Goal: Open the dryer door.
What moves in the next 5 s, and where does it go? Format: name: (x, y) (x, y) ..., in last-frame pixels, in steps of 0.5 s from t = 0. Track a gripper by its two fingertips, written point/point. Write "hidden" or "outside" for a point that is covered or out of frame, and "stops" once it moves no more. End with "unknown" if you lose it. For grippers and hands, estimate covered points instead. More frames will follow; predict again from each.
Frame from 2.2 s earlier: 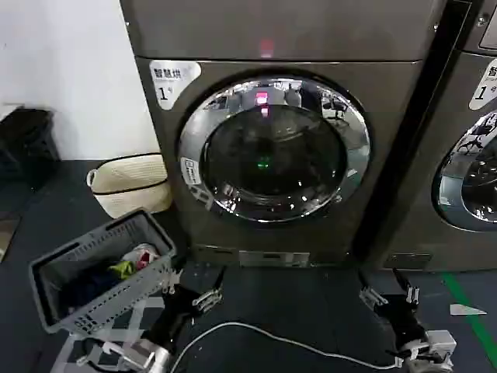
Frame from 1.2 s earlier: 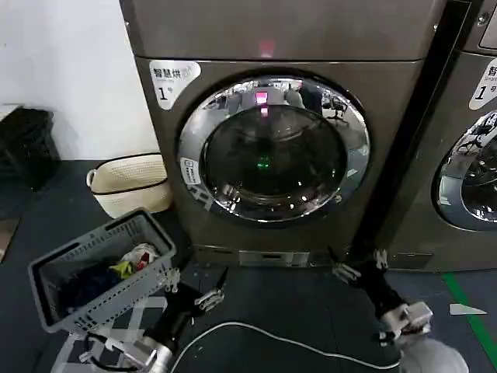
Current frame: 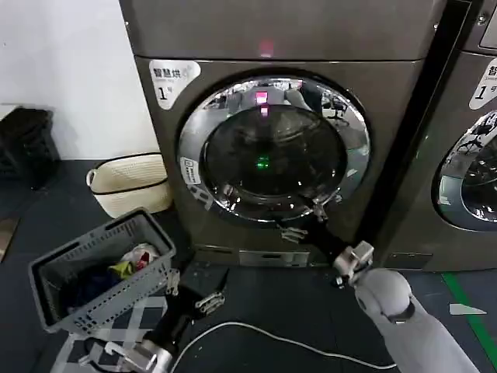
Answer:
round chrome and glass dryer door: (273, 150) (273, 150) (273, 150) (273, 150) (273, 150) (273, 150) (273, 150) (272, 151) (271, 154) (270, 160) (271, 169)
left gripper: (194, 253)/(229, 268) (194, 253)/(229, 268) (193, 254)/(228, 269) (191, 256)/(227, 269) (191, 256)/(227, 269) (190, 256)/(227, 269) (190, 256)/(227, 269) (189, 258)/(226, 270) (186, 259)/(225, 271) (168, 250)/(204, 264) (138, 229)/(177, 248)
right gripper: (273, 218)/(300, 195) (255, 211)/(282, 188) (237, 204)/(264, 182) (220, 198)/(247, 176) (204, 192)/(230, 172) (193, 189)/(219, 170) (185, 187)/(210, 168) (177, 191)/(201, 168) (172, 205)/(195, 177) (176, 222)/(195, 186) (189, 243)/(201, 199)

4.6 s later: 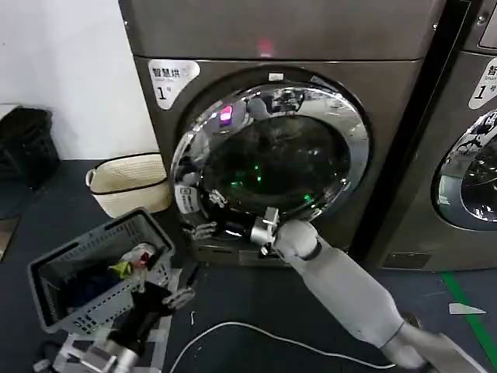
round chrome and glass dryer door: (269, 162) (271, 171) (276, 185) (285, 197) (288, 203) (291, 205) (309, 217) (348, 232) (420, 238) (441, 230) (456, 224)
left gripper: (163, 248)/(199, 263) (131, 225)/(172, 244) (130, 221)/(169, 237) (153, 213)/(187, 231) (186, 207)/(216, 236) (228, 205)/(250, 240) (270, 205)/(287, 242) (311, 205)/(325, 245) (349, 206)/(365, 244) (379, 213)/(396, 254) (403, 216)/(419, 259)
right gripper: (178, 225)/(196, 188) (192, 248)/(203, 201) (211, 276)/(210, 224) (249, 290)/(244, 236) (293, 276)/(297, 224) (354, 255)/(373, 213) outside outside outside outside outside

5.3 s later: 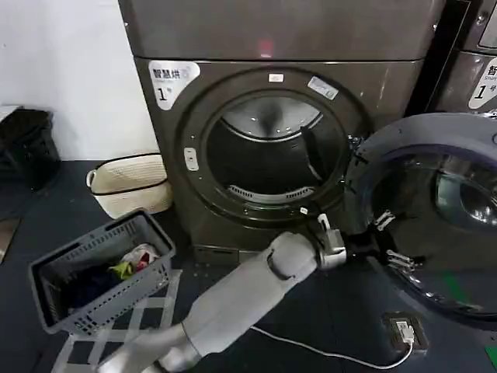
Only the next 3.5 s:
left gripper: (410, 214)/(427, 259) (399, 231)/(412, 276) (319, 224)/(328, 263) (244, 220)/(238, 259) (179, 222)/(137, 267) (141, 228)/(89, 267) (137, 235)/(91, 267) (132, 237)/(89, 268)

